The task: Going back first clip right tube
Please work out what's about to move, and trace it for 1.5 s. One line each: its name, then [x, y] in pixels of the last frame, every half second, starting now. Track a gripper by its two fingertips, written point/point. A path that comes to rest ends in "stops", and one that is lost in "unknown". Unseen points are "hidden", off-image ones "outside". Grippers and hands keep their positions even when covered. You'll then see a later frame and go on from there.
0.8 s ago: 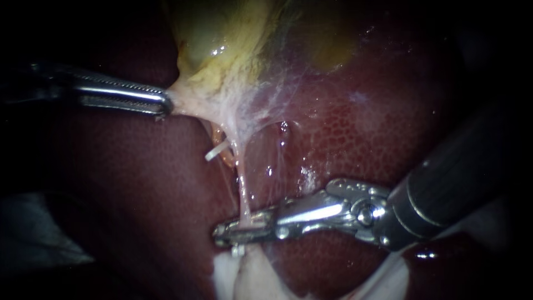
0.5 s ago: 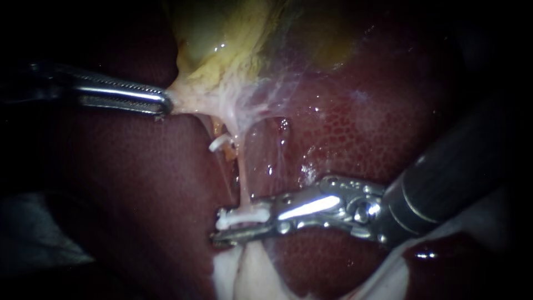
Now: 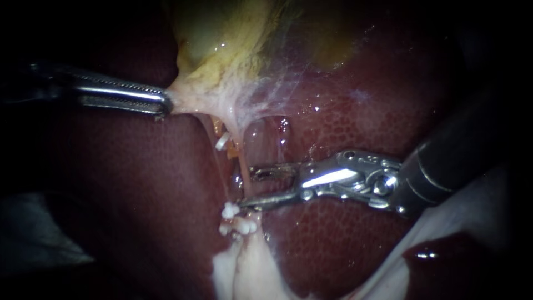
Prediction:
white surgical clip: [246, 206] [247, 206] [247, 206] [257, 211]
left gripper: [170, 97]/[168, 110] [168, 97]/[166, 110] [170, 96]/[168, 108] [191, 104]/[189, 117]
right gripper: [236, 176]/[236, 205] [288, 148]/[284, 195] [329, 131]/[327, 185] [341, 132]/[341, 186]

